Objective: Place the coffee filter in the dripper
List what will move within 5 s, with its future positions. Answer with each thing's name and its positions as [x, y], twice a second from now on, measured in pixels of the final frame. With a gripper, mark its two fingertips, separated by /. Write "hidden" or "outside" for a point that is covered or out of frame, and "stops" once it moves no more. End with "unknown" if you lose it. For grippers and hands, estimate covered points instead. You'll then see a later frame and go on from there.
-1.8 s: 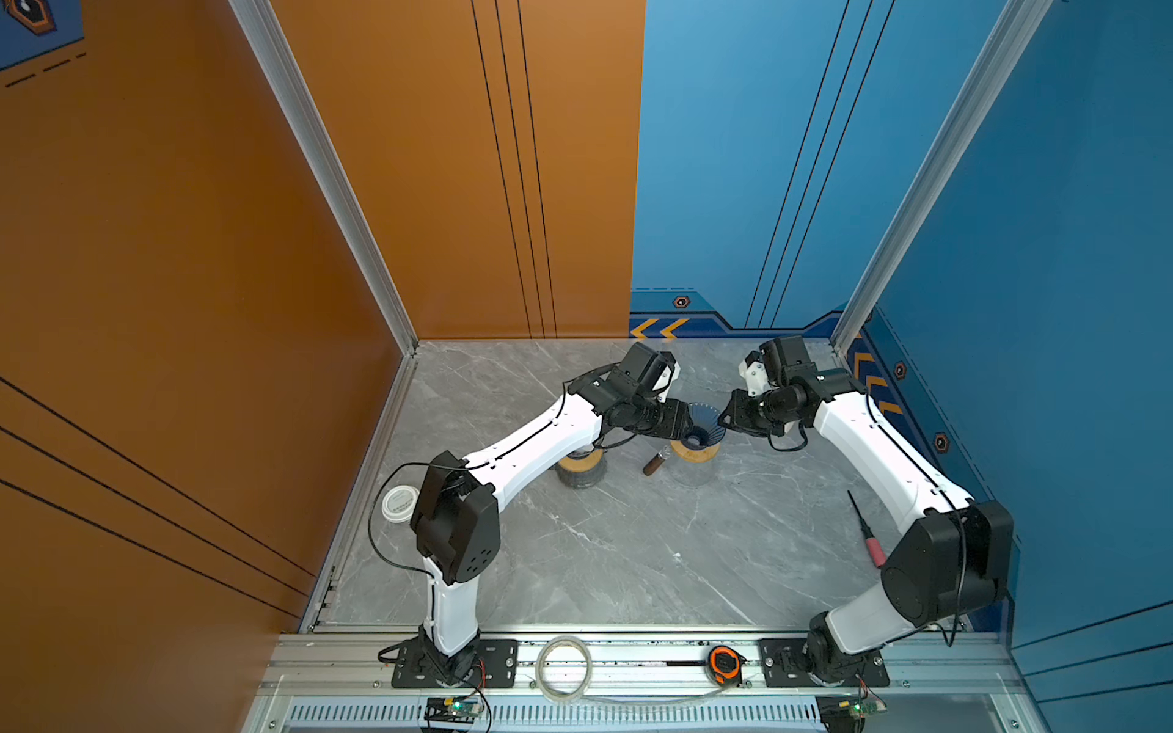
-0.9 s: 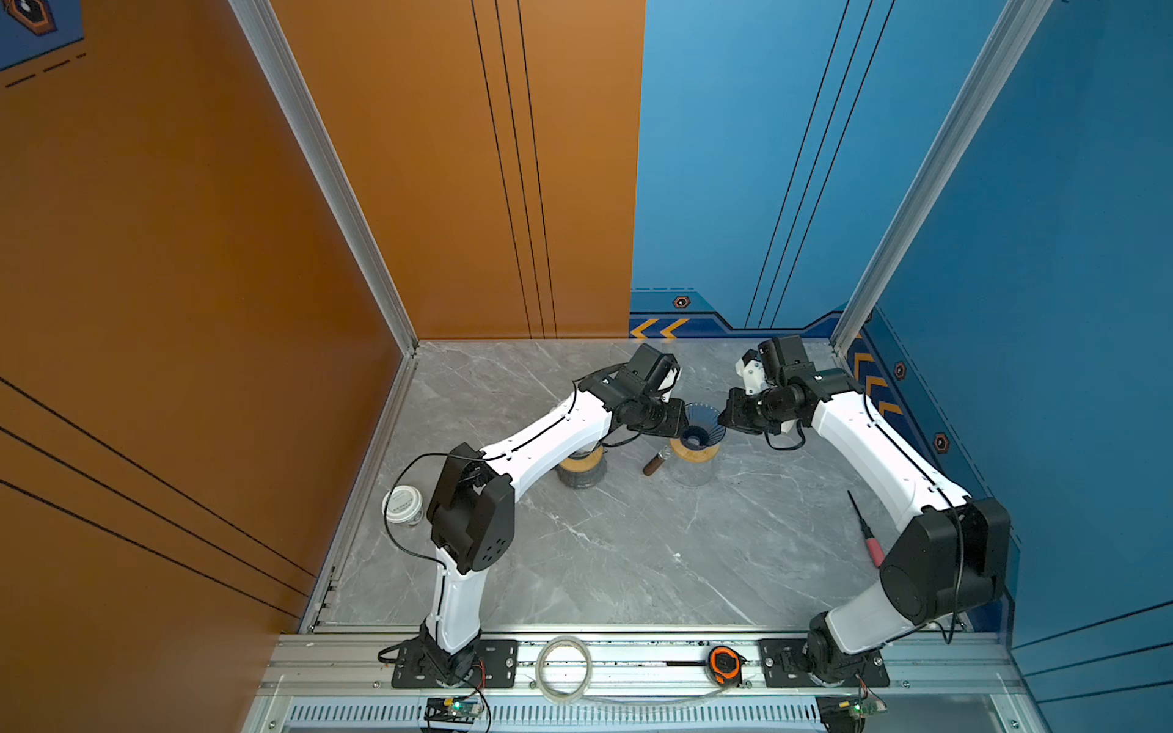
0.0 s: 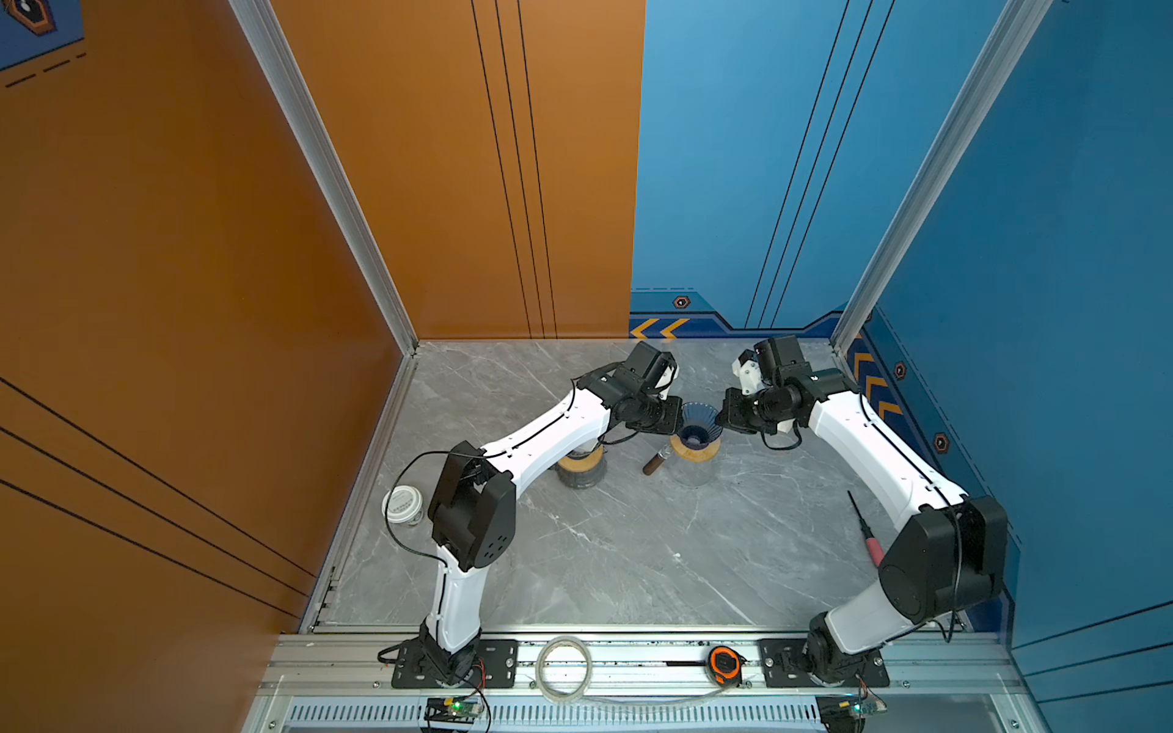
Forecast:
robot's left gripper: [673, 422]/[682, 423] [675, 421]/[681, 421] [676, 418]/[679, 418] [676, 414]/[678, 414] [677, 412]/[679, 412] [676, 415]/[683, 415] [674, 418]/[686, 418] [669, 405]/[692, 406] [650, 394]/[692, 403] [628, 407]/[671, 422] [630, 408]/[672, 421]
robot's right gripper: [719, 421]/[720, 421] [718, 422]/[718, 423] [716, 424]/[717, 424] [714, 419]/[715, 420] [714, 421]/[714, 421] [713, 419]/[714, 420] [709, 412]/[719, 417] [720, 397]/[734, 401] [768, 409]/[782, 412] [781, 422]/[793, 424] [779, 418]/[788, 419]

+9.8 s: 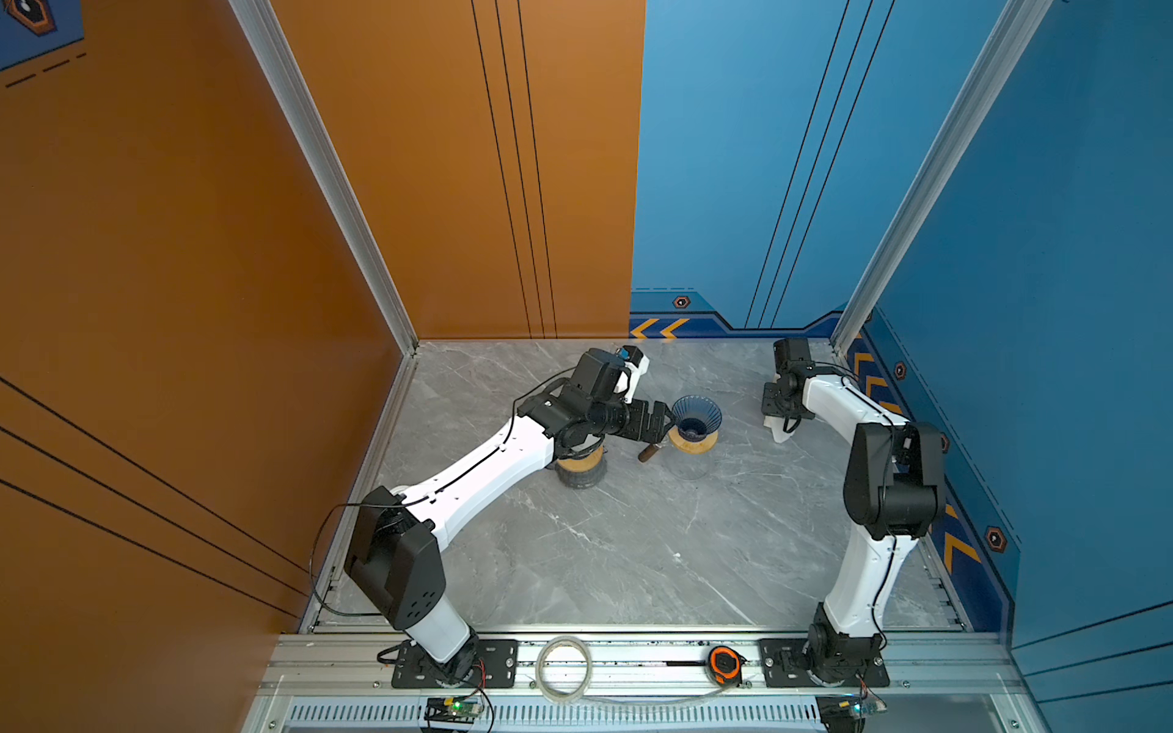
white paper coffee filter: [779, 418] [780, 416] [781, 413] [779, 409] [757, 403] [731, 410] [707, 416] stops
robot's left gripper: [633, 411]/[674, 421] [633, 412]/[674, 421] [635, 413]/[677, 423] [636, 408]/[678, 419] [628, 407]/[670, 417] [618, 415]/[660, 425] [614, 414]/[657, 423] [614, 414]/[657, 423] [617, 409]/[659, 418] [630, 401]/[671, 410] [656, 399]/[698, 408]
robot's right gripper: [783, 408]/[785, 408] [785, 406]/[785, 406] [790, 397]/[791, 397] [781, 390]/[782, 390] [742, 382]/[743, 382] [704, 392]/[705, 392] [693, 404]/[694, 404] [681, 407]/[694, 403] [683, 395]/[701, 390] [708, 382]/[730, 378] [720, 403]/[738, 404]

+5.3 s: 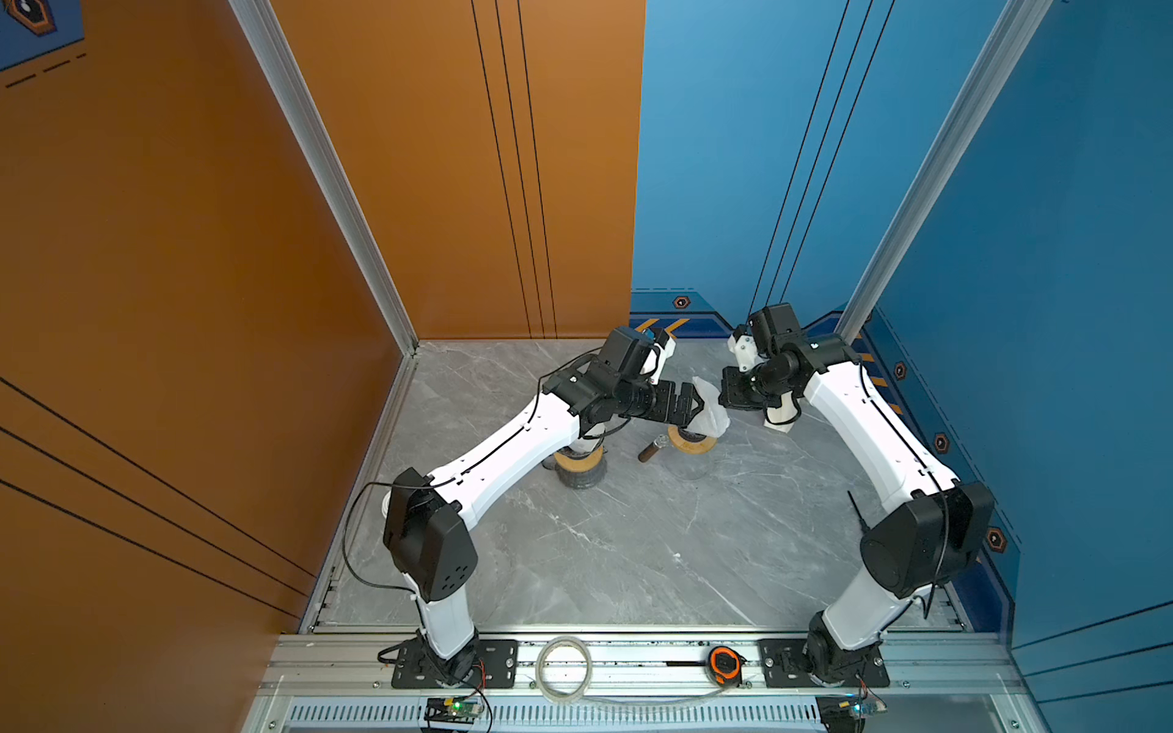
robot's right gripper: [722, 400]/[725, 401] [713, 402]/[714, 402] [703, 406]/[703, 406] [700, 404]/[701, 404] [703, 401]/[704, 401] [702, 405]/[705, 405] [705, 406]/[718, 408] [709, 412]/[724, 415] stops

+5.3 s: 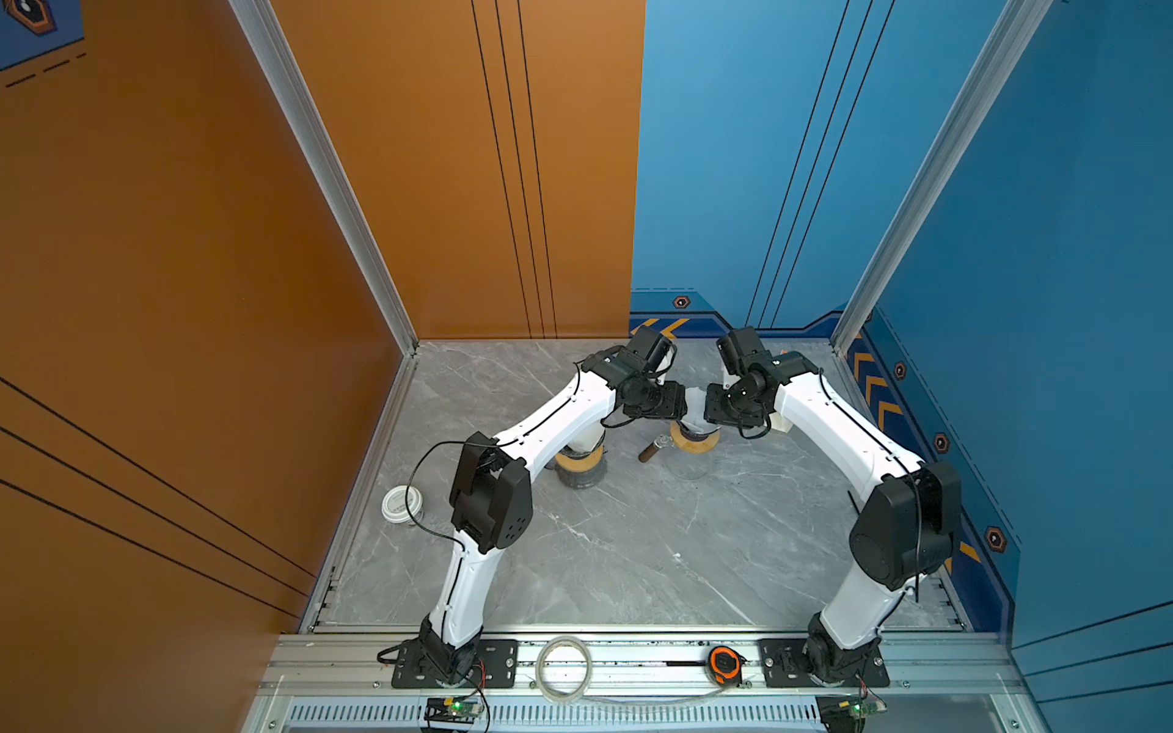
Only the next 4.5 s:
robot's left gripper: [657, 409]/[686, 410] [656, 402]/[688, 404] [634, 366]/[680, 372] [552, 384]/[604, 395] [468, 438]/[521, 438] [454, 460]/[502, 456] [447, 448]/[493, 442] [451, 450]/[495, 445] [456, 444]/[499, 440] [459, 444]/[503, 441]
robot's right gripper: [708, 416]/[726, 419] [707, 408]/[733, 413] [720, 390]/[760, 394] [768, 396]/[823, 403] [796, 441]/[848, 457] [792, 455]/[842, 469] [777, 449]/[823, 460] [772, 434]/[817, 443] stops

